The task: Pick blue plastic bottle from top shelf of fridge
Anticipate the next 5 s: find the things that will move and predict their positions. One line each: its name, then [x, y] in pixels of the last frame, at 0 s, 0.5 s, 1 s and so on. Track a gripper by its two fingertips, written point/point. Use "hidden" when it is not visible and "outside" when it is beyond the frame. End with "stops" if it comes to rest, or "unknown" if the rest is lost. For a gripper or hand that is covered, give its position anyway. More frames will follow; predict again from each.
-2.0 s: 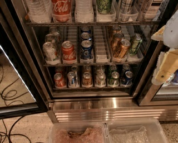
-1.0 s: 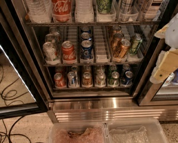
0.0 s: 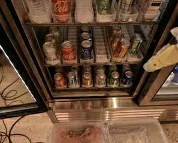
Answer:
white and yellow gripper: [145, 68]/[171, 31] [143, 66]/[171, 29] [137, 58]/[170, 24] [132, 51]/[167, 20] [128, 46]/[164, 20] [125, 37]/[158, 18] [123, 36]/[156, 18] [121, 33]/[154, 17] [120, 28]/[153, 15] [122, 27]/[153, 15] [123, 26]/[153, 14]

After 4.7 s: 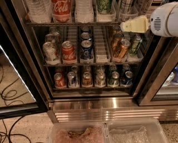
white and yellow gripper: [121, 27]/[153, 15] [123, 25]/[153, 14] [125, 22]/[154, 12] [126, 19]/[154, 9] [128, 13]/[154, 6] [131, 11]/[154, 5] [134, 9]/[155, 4] [136, 8]/[156, 4] [134, 7]/[155, 3] [132, 7]/[154, 3] [133, 5]/[154, 2]

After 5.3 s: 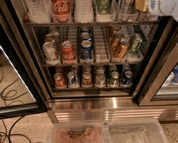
slim silver can: [126, 7] [126, 7] [125, 7] [123, 7] stops
plastic bottle with white label: [150, 8] [150, 8] [150, 8] [149, 7] [149, 7] [149, 7] [149, 7] [148, 7] [148, 6] [148, 6] [149, 3]
white and yellow gripper: [135, 4]/[154, 1] [132, 5]/[154, 1] [128, 6]/[152, 1] [127, 3]/[151, 1] [132, 3]/[152, 1] [135, 2]/[153, 0] [133, 2]/[153, 0] [131, 2]/[152, 0] [132, 1]/[152, 0] [133, 0]/[152, 0] outside

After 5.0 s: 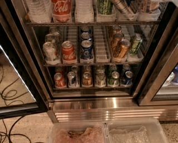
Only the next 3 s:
plastic bottle with white label: [149, 3] [149, 3] [149, 3] [149, 6] [149, 7] stops

